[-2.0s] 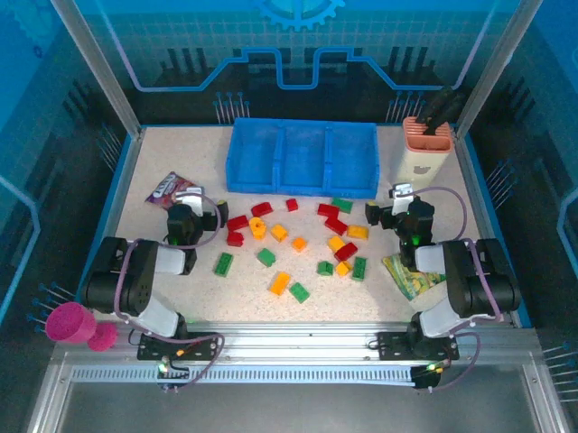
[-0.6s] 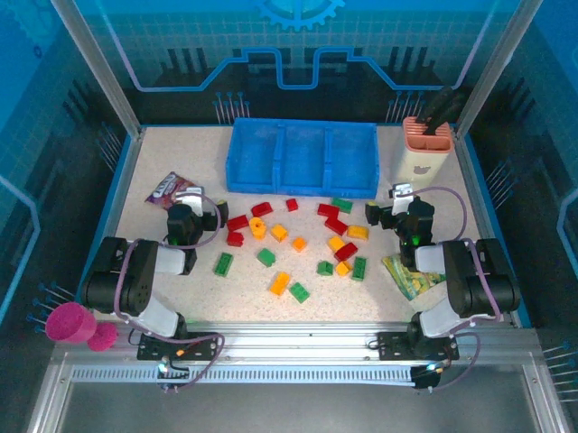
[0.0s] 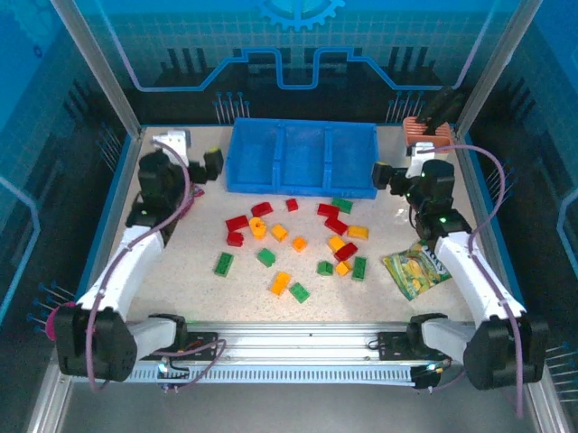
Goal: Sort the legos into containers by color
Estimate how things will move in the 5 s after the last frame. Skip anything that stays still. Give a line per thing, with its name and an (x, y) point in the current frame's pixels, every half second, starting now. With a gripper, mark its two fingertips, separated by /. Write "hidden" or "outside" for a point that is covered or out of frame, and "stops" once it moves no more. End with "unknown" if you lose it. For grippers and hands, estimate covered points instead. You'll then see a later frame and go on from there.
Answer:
long green lego brick: (359, 268) (359, 268) (359, 268) (359, 268) (361, 268) (360, 268) hidden (348, 161) (347, 163) stops
robot's left gripper: (181, 148)/(215, 150) (190, 142)/(224, 149) (195, 154)/(228, 162) (198, 156)/(231, 165) (200, 157)/(232, 167) (201, 157)/(233, 167) (201, 157)/(233, 168) (204, 158)/(235, 170) (207, 162)/(237, 173) (210, 164)/(241, 175) (213, 165)/(243, 176)
robot's right gripper: (380, 165)/(414, 165) (359, 224)/(387, 234) (350, 262)/(376, 267) (353, 263)/(371, 267) (354, 266)/(368, 269) (358, 268)/(365, 269) (354, 180)/(362, 180) (342, 156)/(348, 155) (341, 166)/(357, 164) (357, 222)/(376, 221) (358, 225)/(374, 217)

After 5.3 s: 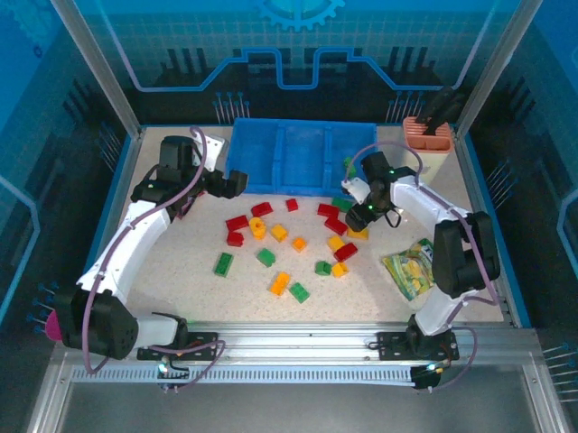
long yellow lego brick: (358, 232) (358, 232) (360, 233) (349, 219) (324, 191) (305, 169) (306, 173) (308, 178) stops
robot's right gripper: (353, 225)/(368, 213) (349, 238)/(363, 225) (355, 235)/(360, 231) (350, 206)/(356, 202) (301, 157)/(307, 153) (296, 166)/(304, 162) (305, 178)/(318, 171) (310, 256)/(331, 235) (314, 280)/(325, 255) (321, 277)/(326, 263) (332, 241)/(339, 234)

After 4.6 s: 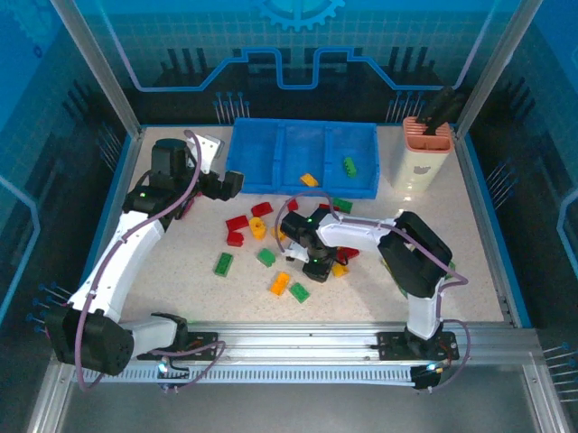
long red lego brick: (347, 253) (347, 253) (347, 253) (347, 253) (347, 253) (347, 253) (347, 253) (350, 256) (347, 221) (310, 178) (256, 144)
robot's right gripper: (321, 276)/(325, 267) (341, 209)/(349, 204) (355, 174)/(363, 171) (346, 168)/(358, 165) (353, 195)/(374, 195) (348, 241)/(368, 258) (341, 247)/(355, 266) (350, 252)/(361, 267) (354, 251)/(362, 256) (306, 148)/(315, 145) (252, 149)/(258, 143)

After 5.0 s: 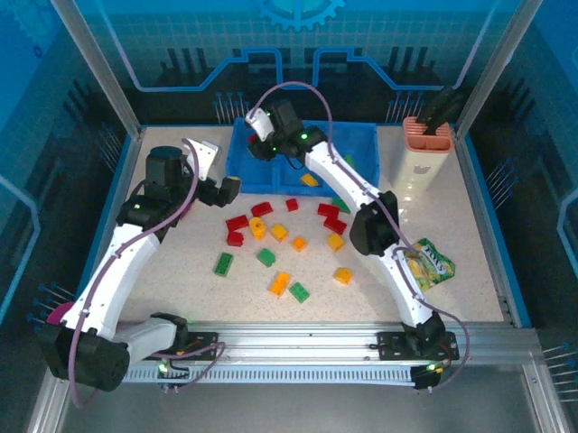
long red lego brick: (256, 144) (257, 160) (246, 169) (242, 173) stops
small yellow lego brick: (335, 242) (335, 242) (335, 242) (335, 242) (336, 243) hidden hidden hidden hidden (301, 155) (301, 155)
robot's left gripper: (203, 164)/(235, 179) (203, 163)/(235, 179) (200, 164)/(232, 179) (197, 163)/(229, 179) (196, 163)/(229, 179) (196, 163)/(229, 179) (195, 162)/(228, 178) (192, 161)/(226, 178) (190, 161)/(224, 177) (191, 162)/(225, 178) (194, 163)/(228, 179)
robot's right gripper: (252, 149)/(258, 143) (254, 165)/(262, 155) (286, 173)/(301, 161) (327, 244)/(349, 236) (326, 246)/(344, 240) (329, 245)/(337, 242) (309, 161)/(317, 157) (298, 160)/(307, 155) (295, 166)/(307, 159) (318, 199)/(335, 191) (332, 266)/(356, 253)

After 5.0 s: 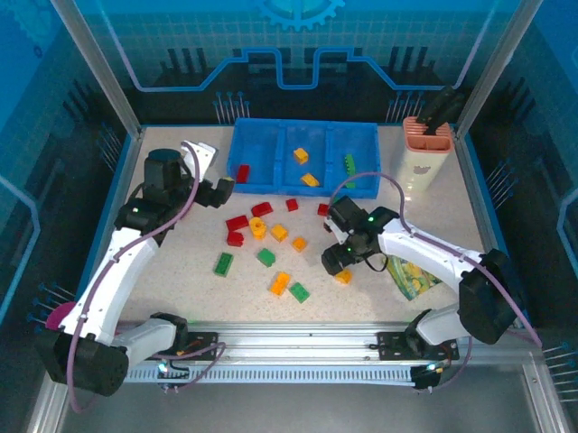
small yellow lego brick: (343, 275) (343, 275) (341, 277) hidden hidden (291, 162) stops
long yellow lego brick: (280, 283) (280, 283) (280, 283) (280, 283) (280, 283) (280, 283) (280, 283) (280, 283) (280, 283) (280, 282) (283, 266)
robot's left gripper: (194, 163)/(228, 179) (194, 163)/(227, 179) (193, 162)/(227, 179) (186, 162)/(221, 176) (183, 164)/(219, 175) (211, 197)/(243, 206) (245, 266)/(274, 277) (252, 271)/(281, 282) (260, 272)/(288, 283) (267, 275)/(290, 284) (280, 281)/(290, 284)
robot's right gripper: (332, 266)/(356, 252) (330, 280)/(351, 267) (336, 283)/(346, 277) (311, 211)/(320, 207) (294, 158)/(303, 153) (295, 166)/(307, 160) (321, 143)/(340, 134) (332, 196)/(351, 190) (331, 199)/(351, 192) (330, 203)/(350, 197) (333, 203)/(353, 196)

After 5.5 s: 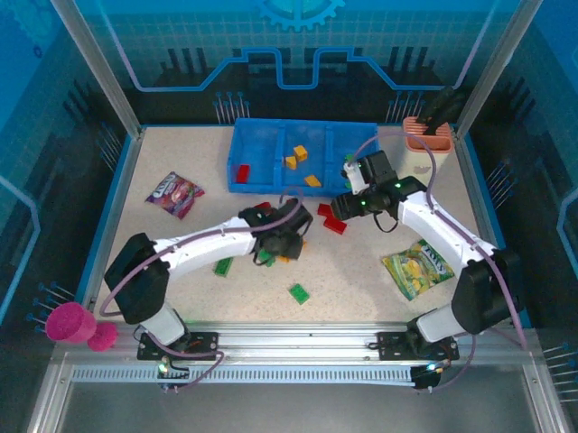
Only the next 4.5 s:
long yellow lego brick: (286, 252) hidden (299, 166) (298, 169) (297, 171) (297, 171) (297, 171) hidden (297, 171) (297, 171)
long red lego brick: (335, 225) (335, 225) (335, 225) hidden hidden hidden hidden (274, 164) (260, 162) (251, 162)
robot's left gripper: (284, 246)/(293, 248) (295, 168)/(304, 171) (292, 154)/(304, 156) (293, 135)/(313, 139) (261, 135)/(286, 141) (233, 153)/(260, 160) (216, 165)/(243, 170) (197, 171)/(225, 175) (190, 209)/(216, 209) (201, 250)/(225, 246)
robot's right gripper: (337, 209)/(358, 202) (347, 227)/(369, 222) (348, 236)/(370, 232) (336, 234)/(356, 228) (329, 232)/(349, 223) (333, 232)/(347, 224) (331, 234)/(339, 229) (299, 207)/(306, 201) (259, 169)/(265, 163) (254, 167)/(264, 157)

